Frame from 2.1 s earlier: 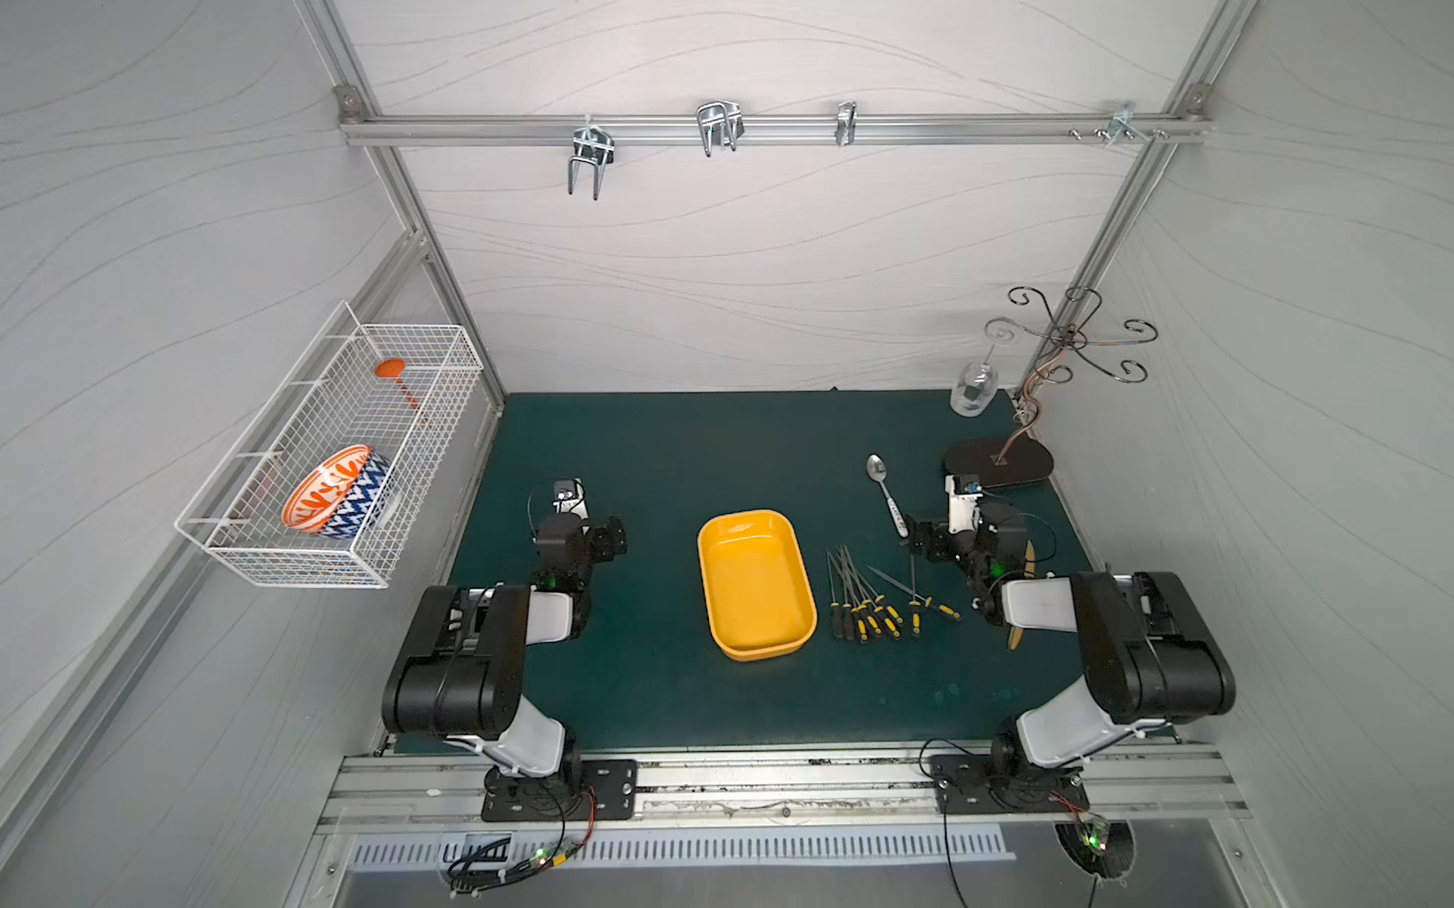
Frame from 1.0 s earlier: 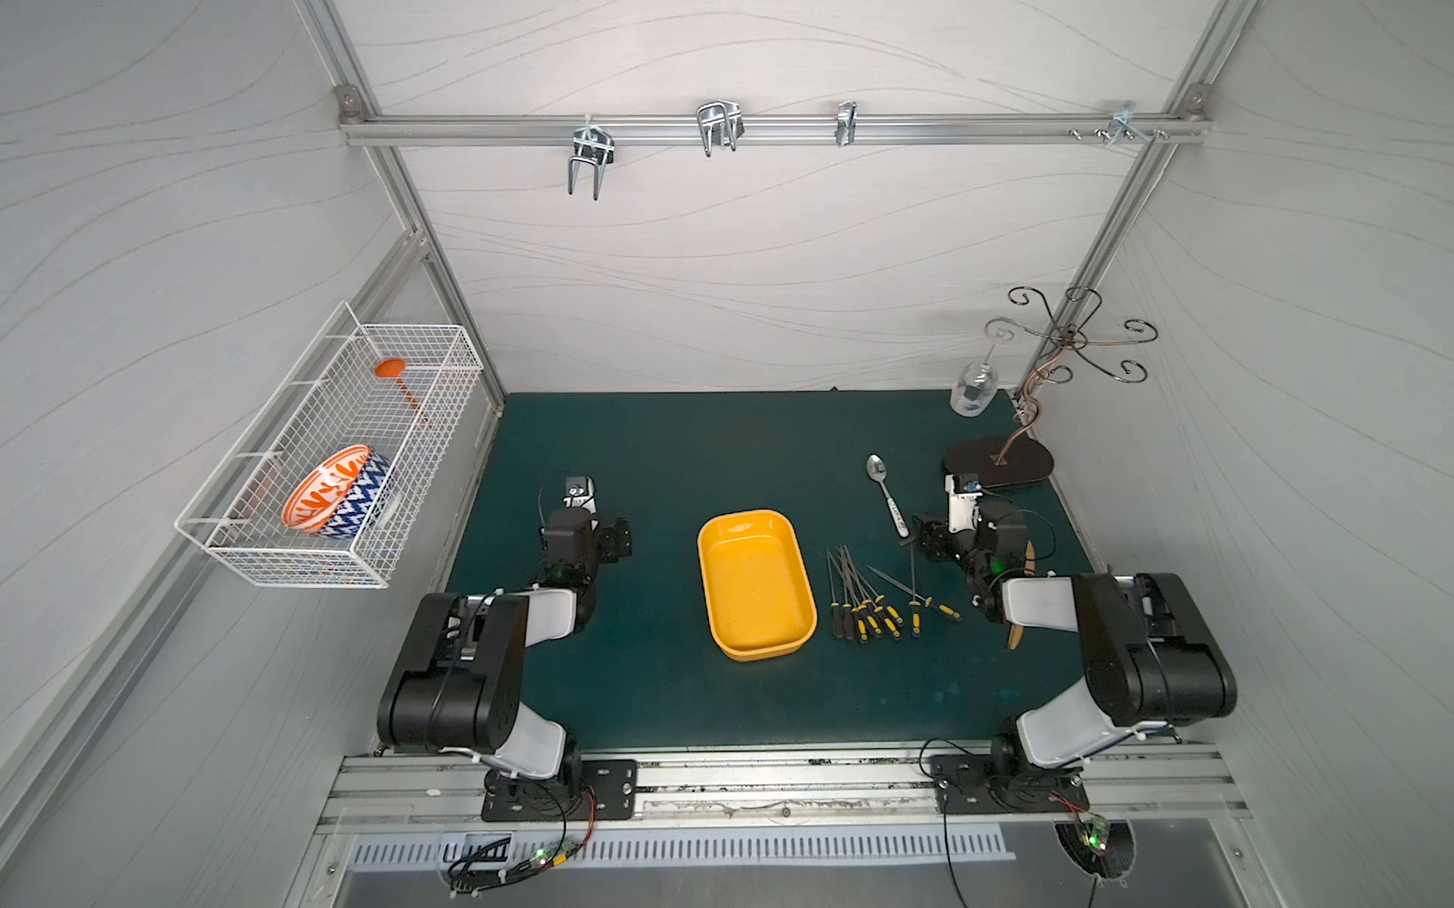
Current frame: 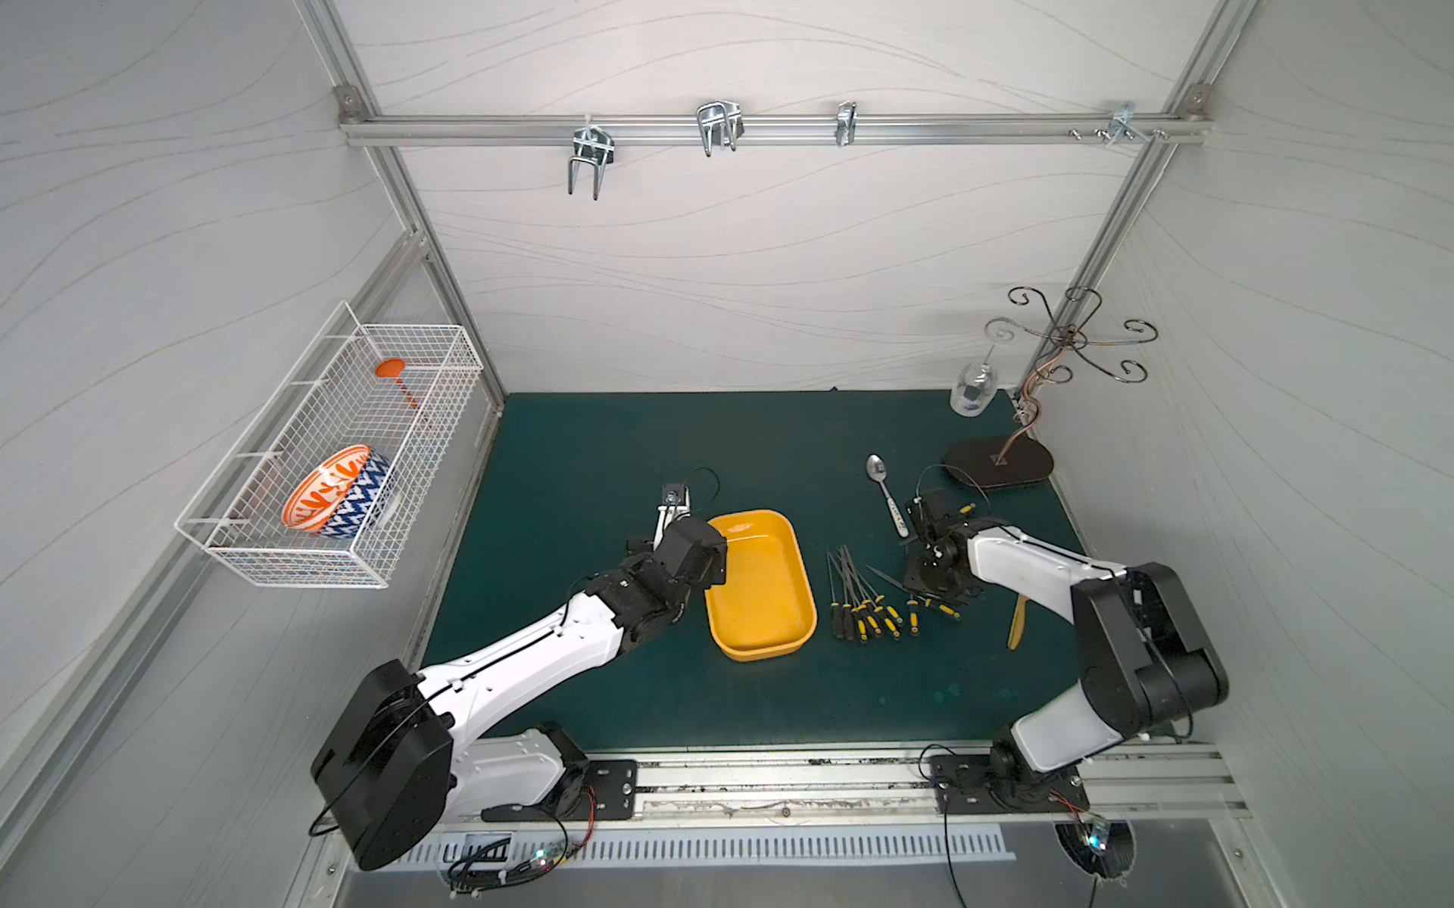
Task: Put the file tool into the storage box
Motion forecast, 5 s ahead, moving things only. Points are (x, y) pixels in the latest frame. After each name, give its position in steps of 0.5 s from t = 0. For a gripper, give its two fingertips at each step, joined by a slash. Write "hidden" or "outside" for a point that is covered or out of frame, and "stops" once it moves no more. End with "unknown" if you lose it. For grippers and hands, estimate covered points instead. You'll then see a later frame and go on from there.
file with yellow-black handle: (913, 595) (912, 595) (910, 595) (909, 595) (895, 583) (864, 568) (814, 555) (796, 554) (793, 554) (788, 590) (793, 597)
left gripper: (720, 552)/(718, 581) (725, 555)/(722, 585) (731, 558)/(727, 589) (736, 561)/(732, 592) (740, 561)/(735, 594) (766, 562)/(759, 599) (803, 571)/(793, 604) (807, 581)/(800, 604) (797, 574)/(791, 592) (788, 602)/(784, 620) (802, 570)/(795, 602)
right gripper: (909, 570)/(916, 592) (903, 566)/(911, 587) (898, 562)/(906, 582) (893, 558)/(902, 577) (891, 556)/(897, 568) (864, 543)/(867, 555) (815, 532)/(817, 543) (795, 532)/(799, 545) (791, 527)/(797, 545) (829, 536)/(832, 563) (866, 561)/(870, 583)

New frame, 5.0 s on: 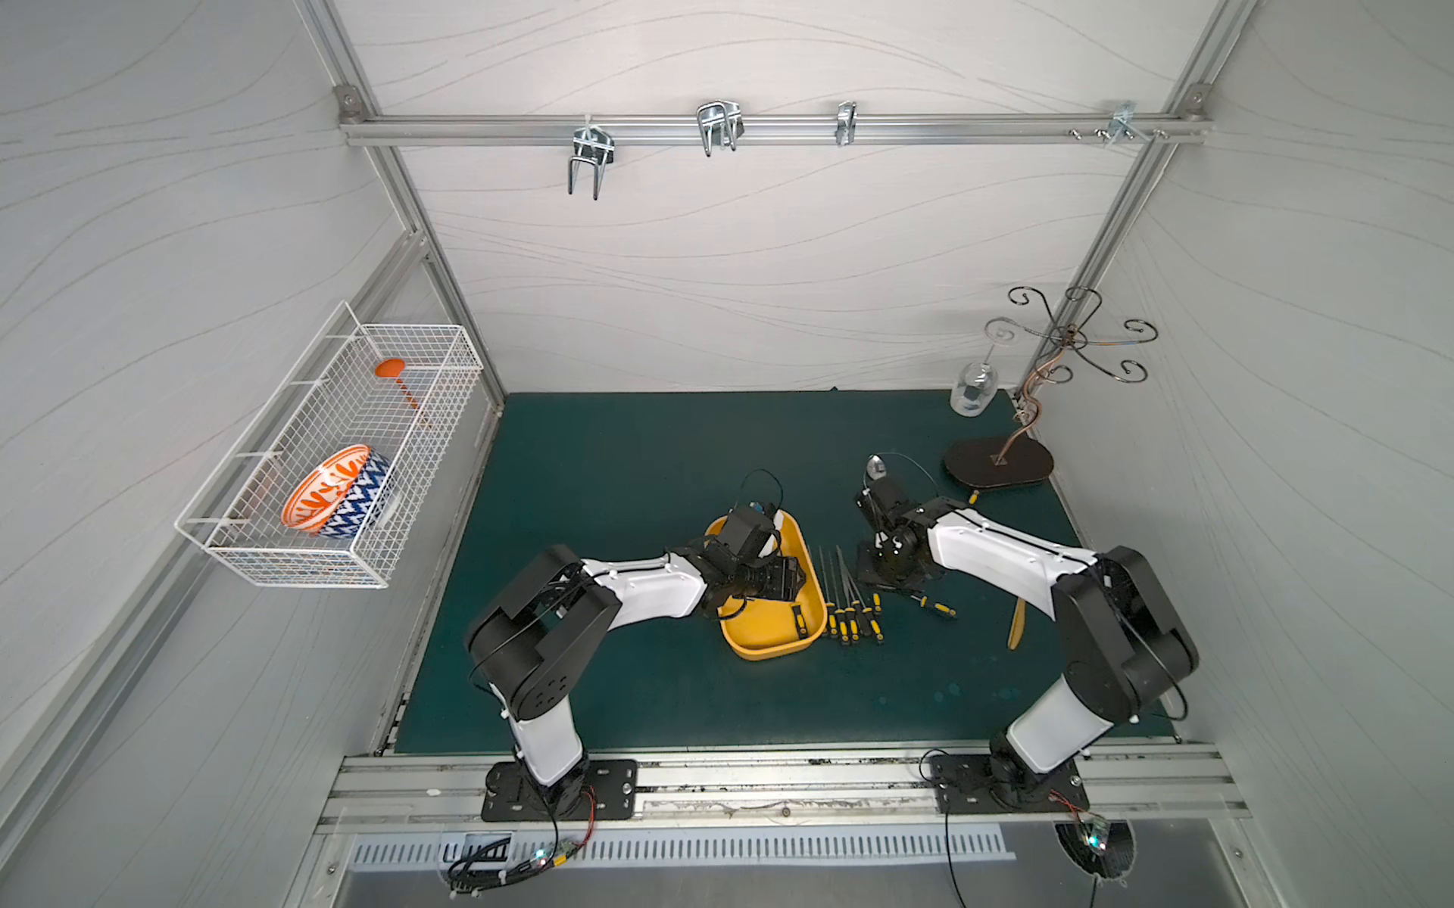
file with yellow-black handle: (870, 577) (877, 574) (852, 545) (797, 558) (795, 547) (765, 588) (782, 599) stops
left gripper: (802, 570)/(795, 602) (807, 554)/(800, 586) (809, 547)/(802, 579) (807, 545)/(802, 577) (802, 552)/(797, 565) (769, 579)/(765, 597) (775, 570)/(773, 599) stops
right gripper: (866, 561)/(870, 583) (872, 570)/(879, 583) (850, 558)/(854, 570) (800, 565)/(802, 577) (795, 561)/(800, 579) (832, 554)/(836, 580) (857, 581)/(862, 608) (852, 609)/(859, 633) stops

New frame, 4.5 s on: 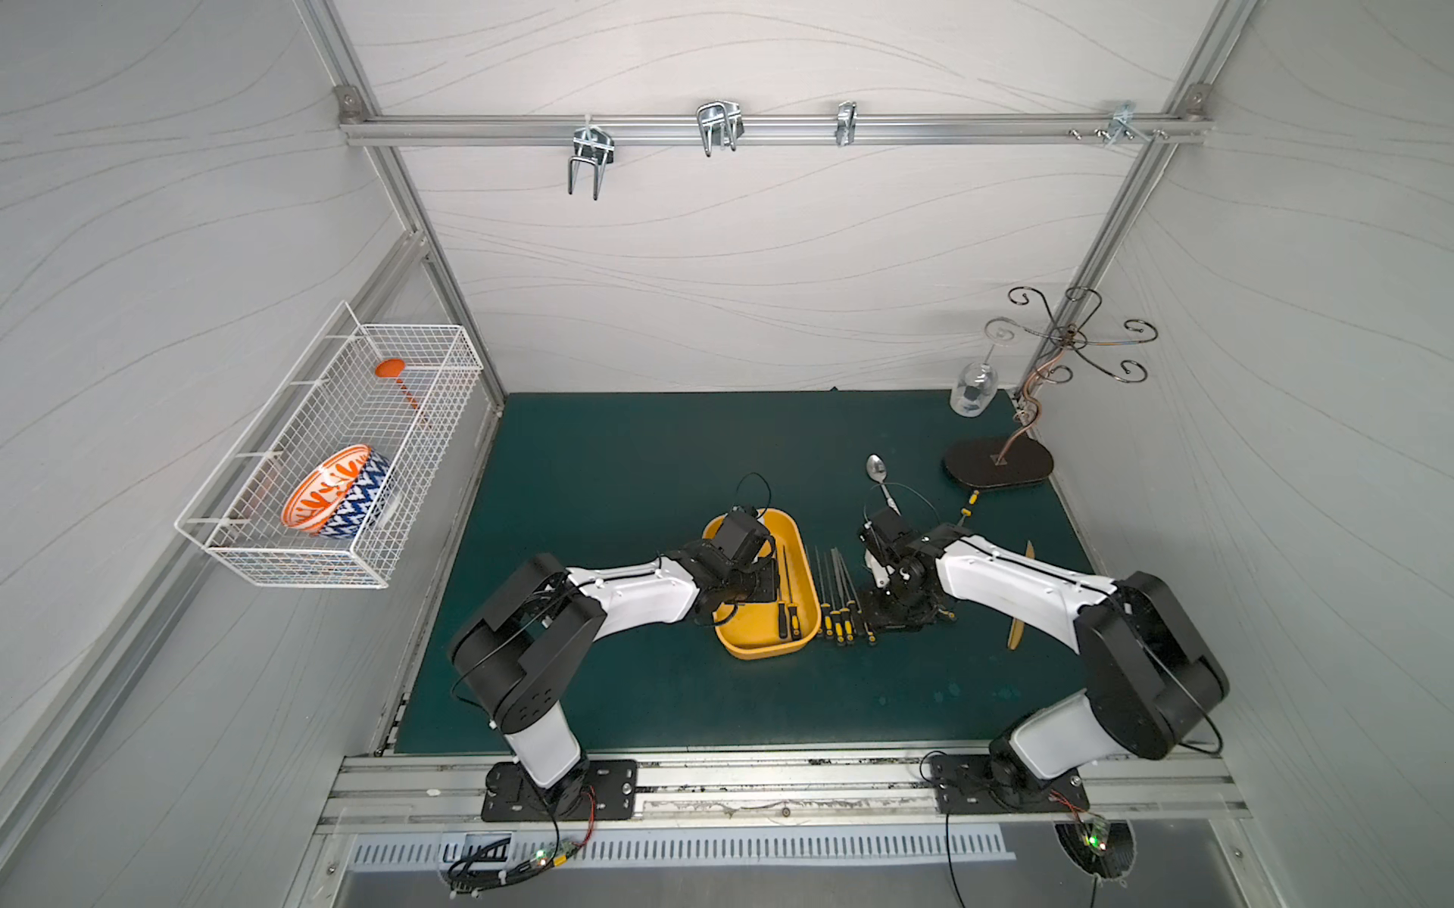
file with yellow-black handle: (859, 602) (859, 600) (855, 593) (834, 561) (804, 561) (786, 578) (768, 595) stops
file with yellow-black handle: (845, 595) (845, 595) (845, 595) (845, 595) (845, 595) (845, 595) (845, 595) (845, 595) (845, 595) (841, 583) (833, 562)
left gripper: (777, 570)/(775, 599) (780, 570)/(776, 599) (787, 567)/(782, 596) (813, 552)/(807, 581) (809, 547)/(804, 572) (792, 561)/(787, 583) (775, 574)/(770, 595) (775, 570)/(772, 597) (775, 570)/(772, 597) (787, 562)/(784, 590) (807, 550)/(803, 579)
right gripper: (861, 608)/(868, 627) (859, 613)/(867, 629) (854, 613)/(862, 627) (838, 592)/(843, 604) (809, 595)/(813, 608) (824, 591)/(829, 611) (838, 588)/(845, 613) (850, 599)/(857, 622) (848, 607)/(855, 624) (842, 601)/(848, 614) (833, 584)/(838, 596)

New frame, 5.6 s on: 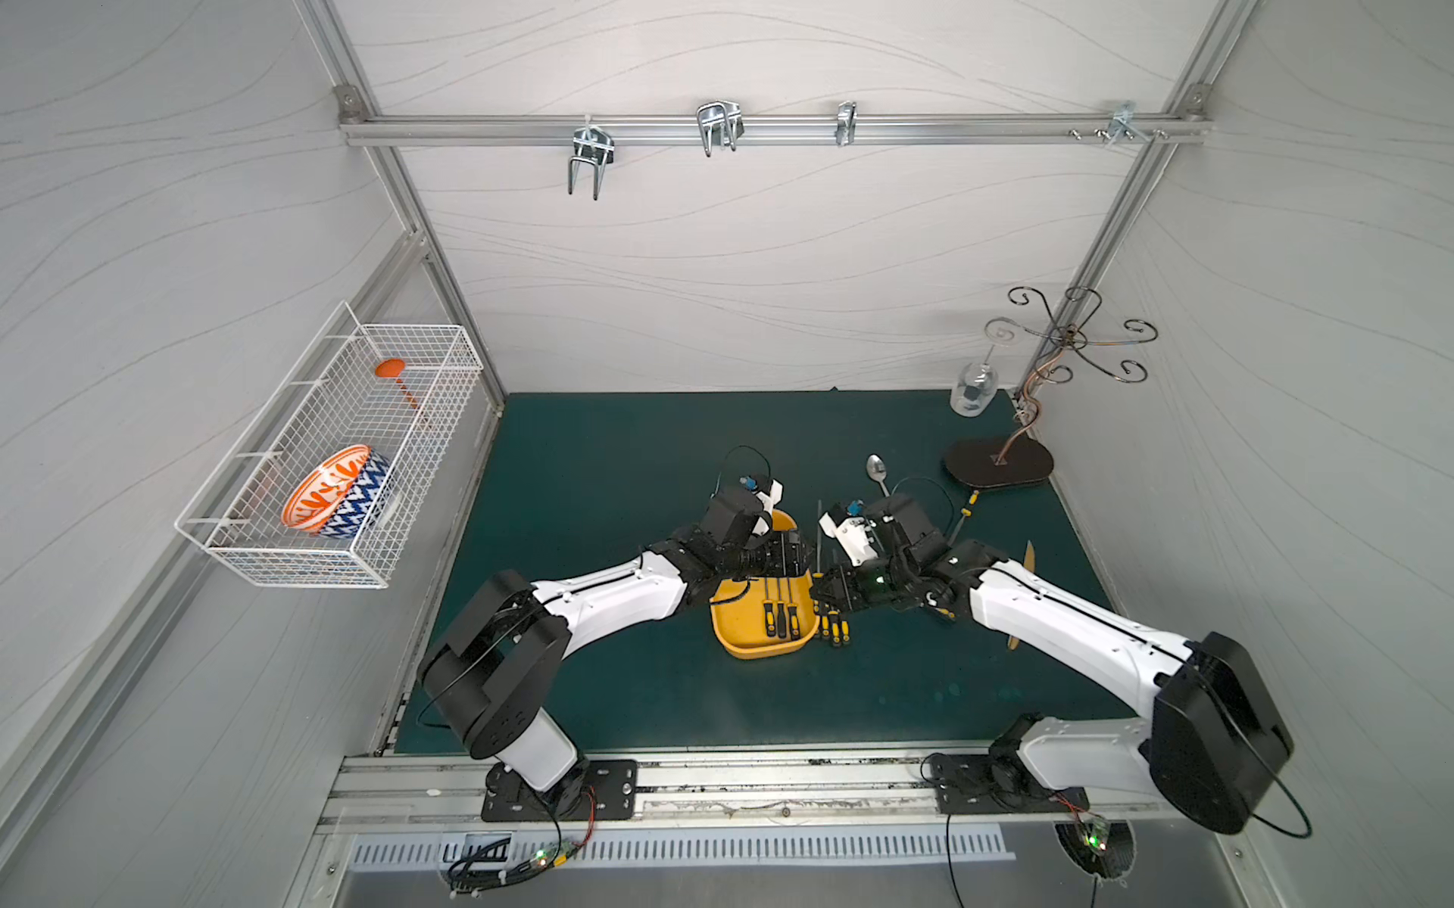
file with yellow-black handle: (818, 558) (816, 557) (814, 555) (794, 550) (770, 563) (759, 584) stops
file with yellow-black handle: (911, 592) (911, 592) (911, 592) (911, 592) (911, 592) (911, 592) (912, 595) (910, 598) (881, 578) (835, 560) (794, 561)
left gripper: (811, 543)/(807, 572) (813, 545)/(808, 568) (815, 548)/(810, 564) (797, 543)/(793, 556) (776, 552)/(771, 567) (772, 567)/(765, 587) (774, 563)/(768, 590) (771, 563)/(767, 590) (787, 552)/(783, 580) (804, 541)/(800, 567) (798, 543)/(793, 561)
right gripper: (813, 586)/(818, 597) (813, 585)/(818, 597) (813, 584)/(818, 597) (813, 579)/(819, 600) (837, 567)/(842, 593) (876, 559)/(881, 585) (897, 574)/(905, 595) (895, 596)/(906, 609) (875, 583)/(883, 595) (832, 569)/(837, 581) (799, 569)/(804, 585)

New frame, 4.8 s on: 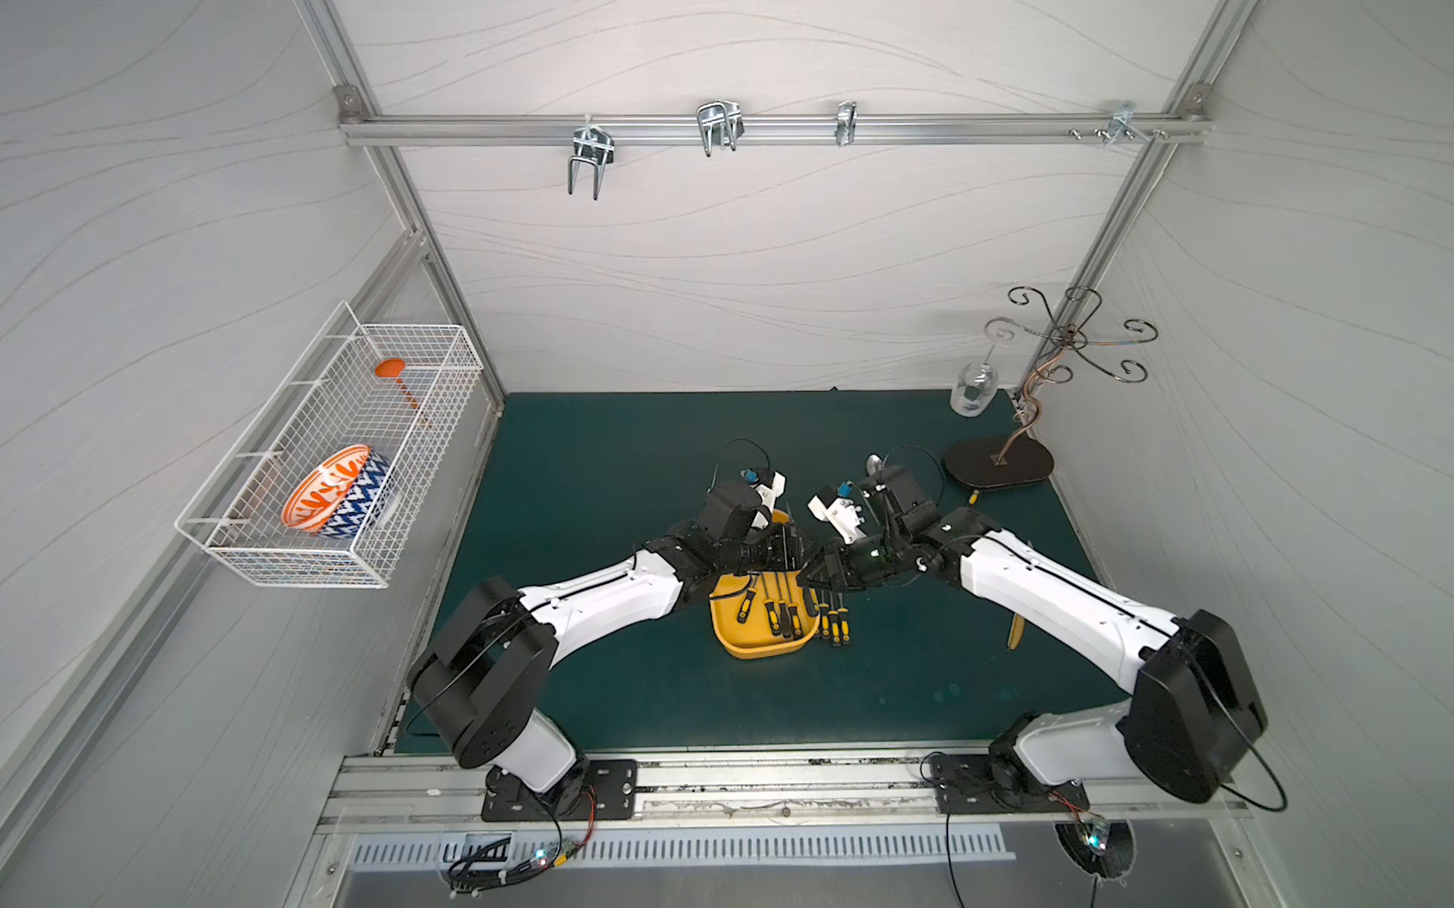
file with yellow-black handle: (802, 563) (782, 558) (761, 602) stops
file with yellow-black handle: (841, 597) (841, 597) (841, 597) (841, 597) (841, 597) (838, 597) (857, 572) (816, 545) (794, 552) (752, 586) (752, 594)
left gripper: (804, 543)/(800, 563) (788, 545)/(784, 558) (768, 577)/(763, 592) (770, 567)/(766, 595) (770, 567)/(766, 595) (770, 567)/(766, 595) (786, 556)/(782, 588) (811, 538)/(807, 567) (801, 544)/(796, 558) (764, 575)/(757, 590) (767, 566)/(763, 590)
right gripper: (800, 572)/(804, 583) (797, 565)/(804, 588) (834, 570)/(838, 595) (843, 599)/(850, 624) (836, 608)/(843, 629) (832, 615)/(841, 629) (859, 599)/(863, 611) (827, 577)/(832, 588) (805, 579)/(810, 595) (811, 570)/(815, 595) (824, 587)/(830, 612)

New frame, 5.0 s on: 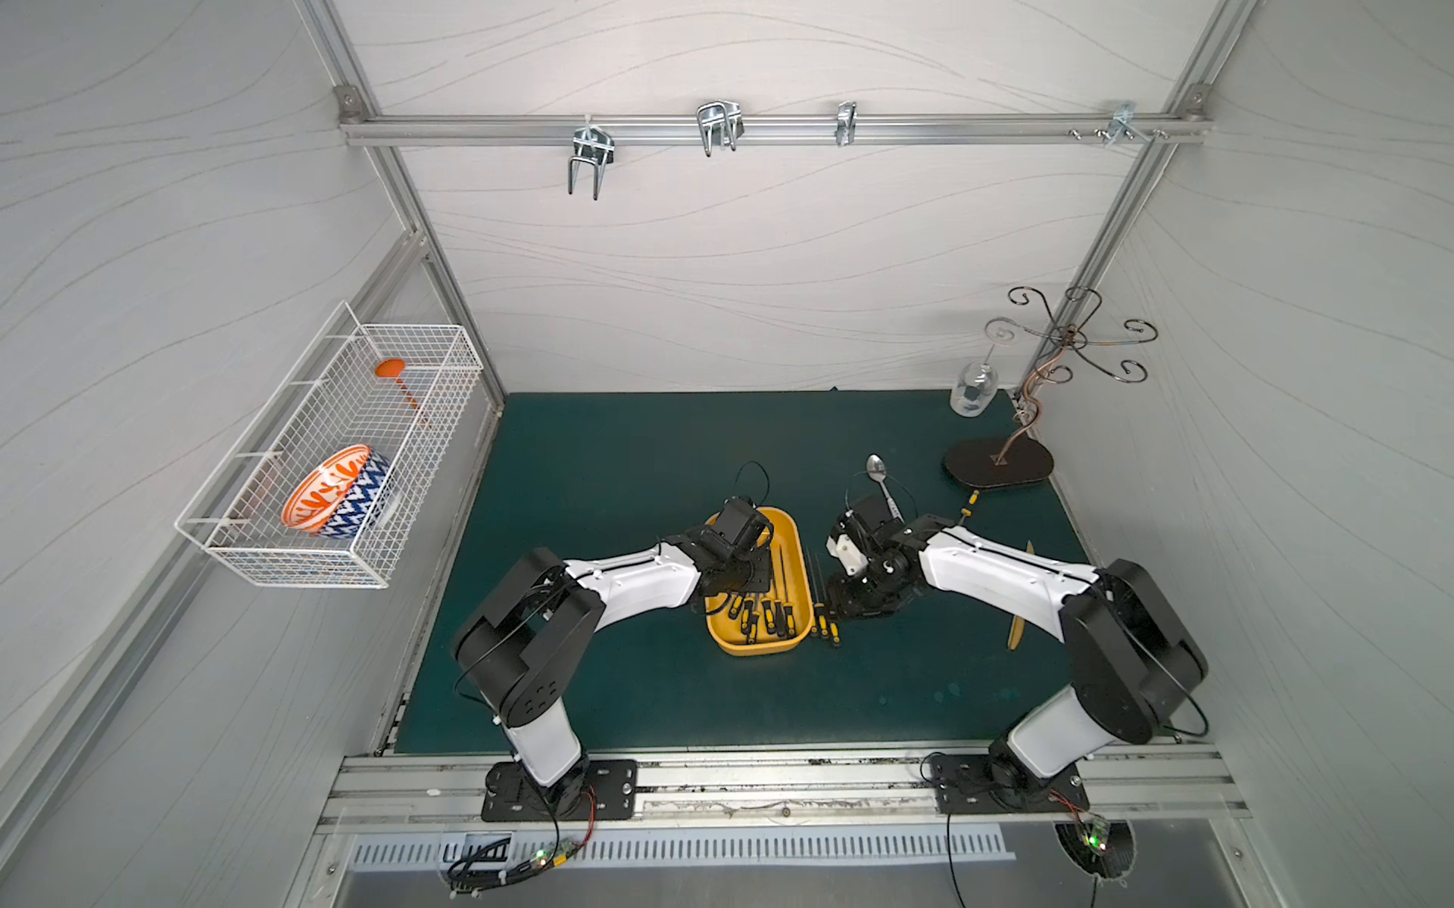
file with yellow-black handle: (825, 599) (827, 599) (829, 599) (827, 580) (811, 563) (801, 557) (778, 584) (771, 592) stops
left gripper: (768, 565)/(763, 590) (768, 563)/(763, 588) (771, 561)/(767, 588) (788, 551)/(783, 580) (804, 541)/(800, 571) (805, 540)/(800, 556) (781, 556)/(776, 570) (777, 560)/(770, 584) (777, 561)/(770, 586) (779, 555)/(774, 584) (792, 545)/(787, 575)
right gripper: (825, 588)/(832, 613) (827, 608)/(836, 629) (830, 617)/(839, 630) (832, 605)/(839, 616) (820, 590)/(824, 601) (806, 584)/(811, 597) (806, 577)/(813, 599) (816, 592)/(823, 617) (816, 611)/(825, 630) (818, 617)/(827, 629) (821, 601)/(828, 612)

